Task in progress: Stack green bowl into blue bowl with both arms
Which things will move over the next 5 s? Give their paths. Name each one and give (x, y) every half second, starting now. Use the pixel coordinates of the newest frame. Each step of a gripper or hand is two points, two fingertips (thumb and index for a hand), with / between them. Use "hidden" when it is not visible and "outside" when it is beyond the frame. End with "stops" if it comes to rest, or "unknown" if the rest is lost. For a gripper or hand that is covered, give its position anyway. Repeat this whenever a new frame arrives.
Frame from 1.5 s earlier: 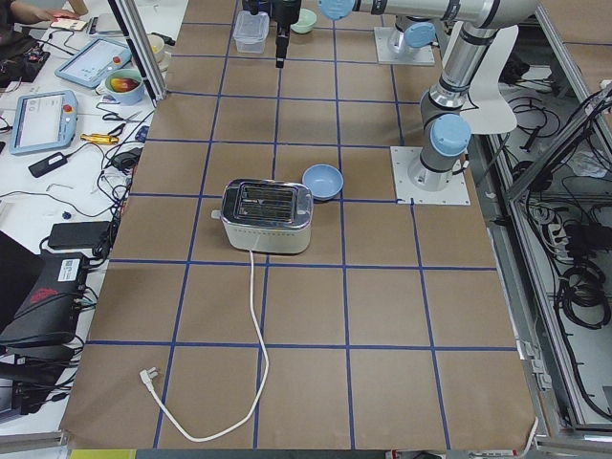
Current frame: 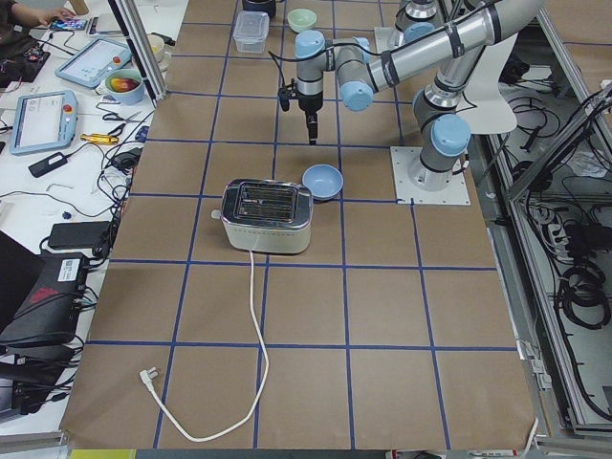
blue bowl: (322, 182) (323, 181) (325, 179) (318, 158) (304, 115) (296, 102) (290, 97) (283, 91) stops
robot's left gripper: (313, 145)/(311, 128) (325, 167)/(322, 152) (326, 173)/(325, 162) (319, 161)/(319, 160) (302, 107)/(302, 106) (288, 78)/(288, 78) (281, 77)/(281, 76) (280, 76)/(278, 70) (272, 65)/(269, 48) (276, 69)/(278, 51) (284, 75)/(288, 56)

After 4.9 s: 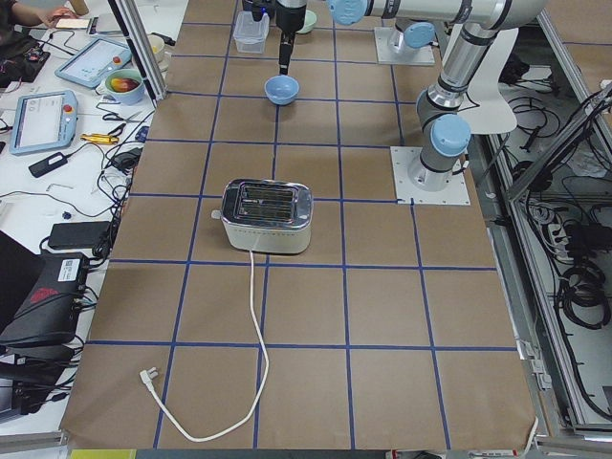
human hand: (66, 11)/(78, 17) (64, 10)/(76, 17) (63, 10)/(74, 16) (61, 12)/(72, 15) (62, 23)/(77, 11) (75, 18)/(91, 8) outside outside outside outside outside
robot's right gripper: outside outside outside outside outside outside outside outside outside (300, 1)/outside (312, 18)/(316, 7)

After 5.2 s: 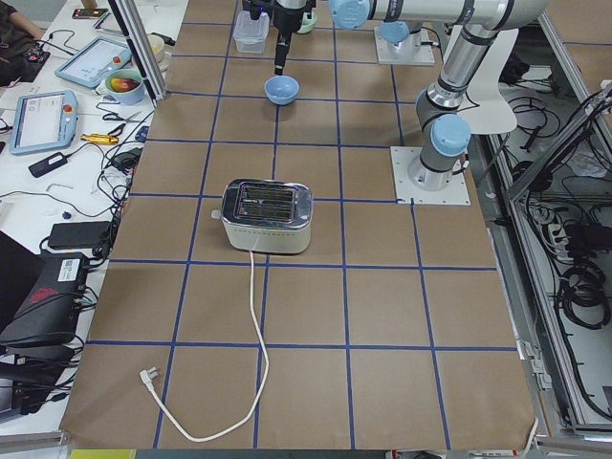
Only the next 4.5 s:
green bowl: (301, 20) (301, 21) (300, 23) (292, 29) (284, 44) (282, 67) (281, 78) (281, 85) stops
robot's right gripper: (314, 20)/(318, 9) (314, 19)/(316, 13) (310, 15)/(311, 15) (295, 16)/(295, 15) (292, 39)/(292, 38) (288, 63)/(288, 62) (290, 75)/(290, 74) (282, 60)/(286, 52) (282, 15)/(286, 2) outside

